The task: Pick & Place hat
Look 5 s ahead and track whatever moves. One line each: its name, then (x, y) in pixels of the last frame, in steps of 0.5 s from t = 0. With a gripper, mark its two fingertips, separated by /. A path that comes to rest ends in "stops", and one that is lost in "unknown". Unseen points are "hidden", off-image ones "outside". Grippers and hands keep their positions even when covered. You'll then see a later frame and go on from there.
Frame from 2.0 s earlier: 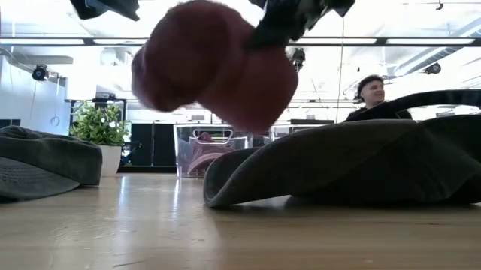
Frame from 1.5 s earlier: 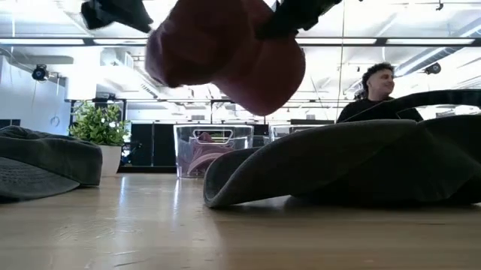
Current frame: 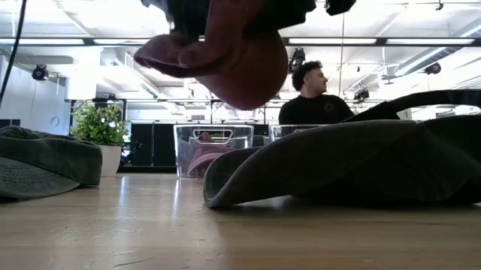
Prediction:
maroon baseball cap: (222, 51) (223, 56) (224, 61) (227, 60) (219, 56) (213, 49) (221, 51) (203, 38) (202, 94) (201, 120) (202, 125)
robot's left gripper: (233, 32)/(235, 25) (211, 42)/(211, 35) (164, 22)/(163, 15) (184, 69)/(183, 64) (202, 81)/(201, 75) (205, 58)/(204, 50) (194, 13)/(193, 5) (161, 8)/(162, 3) (143, 29)/(143, 25) (136, 26)/(136, 22) (137, 28)/(137, 24)
robot's right gripper: (247, 34)/(247, 34) (241, 29)/(241, 29) (248, 49)/(248, 49) (243, 46)/(242, 46) (233, 35)/(233, 35) (231, 30)/(230, 30) (240, 35)/(240, 35) (217, 26)/(217, 26) (212, 82)/(212, 82) (210, 105)/(210, 106) (208, 110)/(208, 110)

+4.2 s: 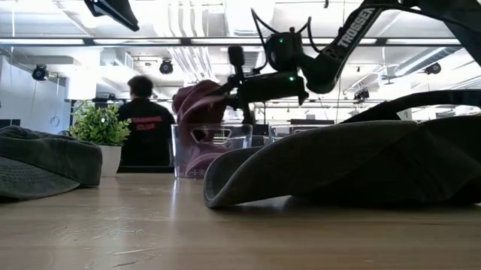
maroon baseball cap: (201, 117) (201, 121) (203, 128) (211, 132) (227, 133) (227, 132) (228, 132) (230, 133) stops
clear plastic bin: (212, 151) (211, 151) (209, 151) (213, 151) (228, 151) stops
robot's left gripper: (137, 28)/(137, 24) (137, 27)/(137, 24) (137, 28)/(137, 24) (137, 30)/(138, 27) (164, 42)/(164, 40) (185, 87)/(186, 88) (195, 89)/(196, 90) (218, 96)/(220, 97) (234, 104)/(236, 105) (214, 100)/(216, 101) (204, 124)/(205, 123)
robot's right gripper: (206, 95)/(207, 95) (209, 102)/(209, 102) (210, 121)/(212, 125) (225, 124)/(232, 130) (240, 136)/(247, 140) (235, 133)/(242, 137) (238, 125)/(251, 133) (250, 118)/(262, 123) (255, 127)/(265, 129) (263, 110)/(273, 110) (252, 120)/(265, 121)

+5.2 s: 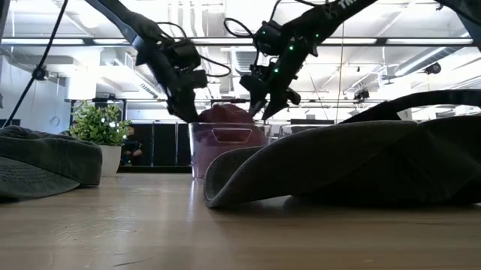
maroon baseball cap: (229, 138) (229, 138) (230, 138) (230, 138) (232, 138) (232, 140) (230, 143) (231, 140) (231, 146) stops
robot's left gripper: (198, 127)/(198, 125) (196, 105)/(197, 104) (194, 106)/(195, 105) (194, 105)/(195, 104) (197, 116)/(198, 114) (214, 125)/(215, 124) (213, 130)/(214, 130) (215, 125)/(216, 124) (211, 121)/(212, 120) (205, 106)/(206, 104) (210, 109)/(211, 108)
robot's right gripper: (249, 118)/(262, 120) (234, 136)/(246, 139) (239, 148)/(251, 147) (243, 117)/(253, 117) (260, 130)/(261, 128) (255, 145)/(256, 143) (255, 135)/(256, 134) (237, 93)/(242, 94) (226, 124)/(231, 125) (225, 143)/(230, 144) (226, 117)/(231, 119)

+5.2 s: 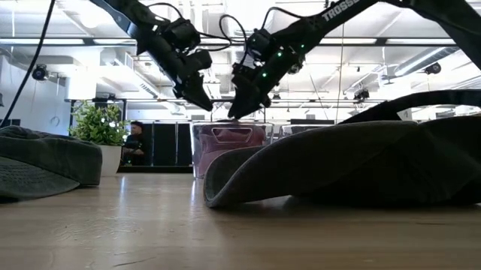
robot's left gripper: (210, 109)/(211, 108) (214, 108)/(216, 108) (218, 139)/(219, 139) (216, 134)/(217, 134) (216, 139)/(218, 139) (216, 140)/(218, 140) (214, 128)/(215, 128) (187, 115)/(188, 114) (158, 105)/(153, 102) (171, 120)/(163, 120) (186, 120)/(178, 120)
robot's right gripper: (229, 115)/(235, 117) (227, 123)/(231, 125) (229, 130)/(231, 131) (246, 107)/(250, 108) (250, 142)/(252, 143) (252, 140)/(255, 140) (254, 118)/(257, 119) (256, 120)/(259, 121) (277, 119)/(277, 122) (327, 93)/(320, 98) (417, 81)/(392, 90)

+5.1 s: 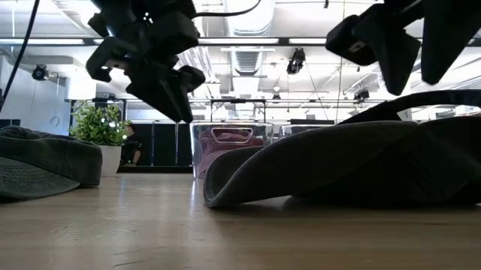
dark green baseball cap: (368, 157) (359, 159) (357, 161) (353, 160) (340, 123) (310, 70) (270, 39) (305, 60) (314, 65) (253, 103) (300, 151)
robot's left gripper: (188, 120)/(180, 119) (188, 119)/(180, 119) (195, 113)/(187, 113) (212, 102)/(205, 101) (212, 104)/(207, 101) (210, 45)/(209, 39) (191, 11)/(190, 3) (177, 17)/(177, 10) (189, 48)/(191, 42) (206, 90)/(207, 84) (186, 191)/(186, 194)
robot's right gripper: (427, 83)/(398, 93) (421, 118)/(390, 125) (378, 115)/(356, 118) (371, 192)/(350, 187) (344, 89)/(343, 90) outside outside outside (320, 28)/(319, 28) (258, 83)/(257, 83) (269, 50)/(258, 57)

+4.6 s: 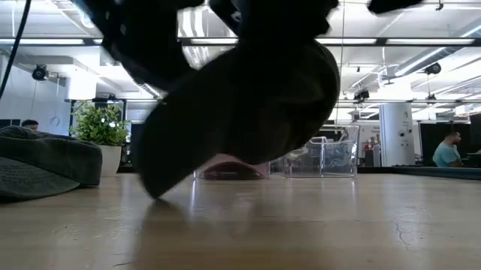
dark green baseball cap: (238, 113) (316, 161) (277, 161) (248, 161) (242, 160) (242, 160) (242, 160) (242, 160) (247, 160) (260, 117) (272, 39)
robot's left gripper: (201, 109)/(201, 105) (186, 201)/(186, 205) (145, 204)/(143, 208) (135, 181)/(130, 184) (134, 172)/(131, 173) (161, 84)/(162, 81) (164, 130)/(164, 123) (162, 146)/(160, 136) (158, 168)/(155, 158) (159, 90)/(159, 89) (180, 45)/(180, 45)
robot's right gripper: (240, 79)/(240, 79) (303, 56)/(284, 67) (432, 54)/(420, 67) (363, 121)/(366, 129) (341, 51)/(342, 60) (374, 28)/(371, 51) (407, 31)/(400, 57) (408, 42)/(401, 67) (402, 36)/(396, 63) (364, 49)/(368, 67) (305, 32)/(312, 49)

